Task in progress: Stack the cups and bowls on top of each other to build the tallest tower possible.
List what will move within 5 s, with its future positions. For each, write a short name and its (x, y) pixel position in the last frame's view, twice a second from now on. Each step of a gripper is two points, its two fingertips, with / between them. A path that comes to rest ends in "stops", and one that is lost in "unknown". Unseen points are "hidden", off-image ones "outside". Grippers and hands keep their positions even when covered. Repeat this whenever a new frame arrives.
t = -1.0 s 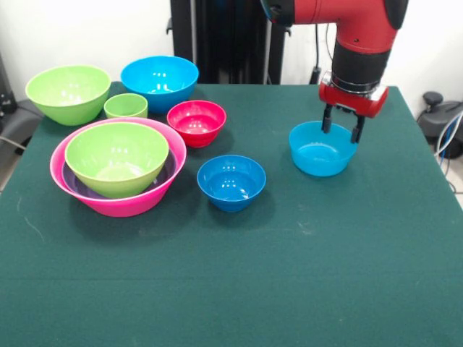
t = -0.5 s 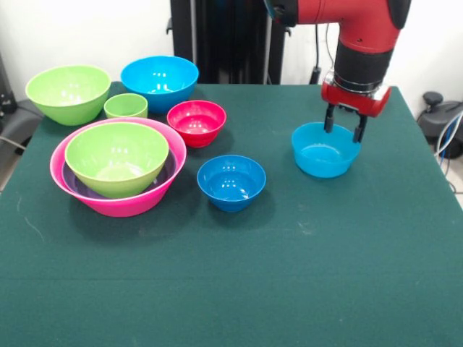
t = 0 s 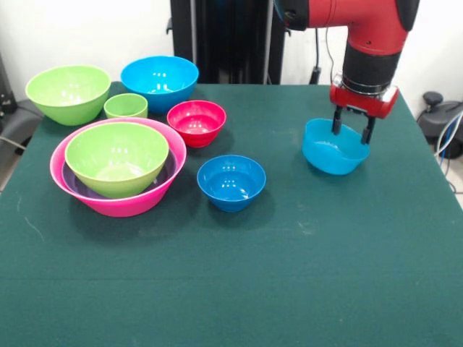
gripper: (365, 144)/(343, 136) (368, 143)/(347, 136) (372, 136)/(349, 129) (374, 127)/(351, 120) (371, 130)/(349, 123) (366, 134)/(344, 126) (368, 137)/(347, 130) (371, 138)/(350, 130) (379, 134)/(357, 126) (391, 127)/(367, 120) (392, 126)/(368, 119)

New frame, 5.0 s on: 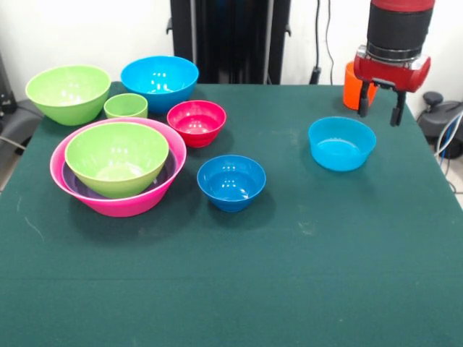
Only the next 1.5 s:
gripper: (392, 126)/(369, 119) (386, 129)/(363, 122) (382, 133)/(360, 125) (386, 134)/(364, 126)

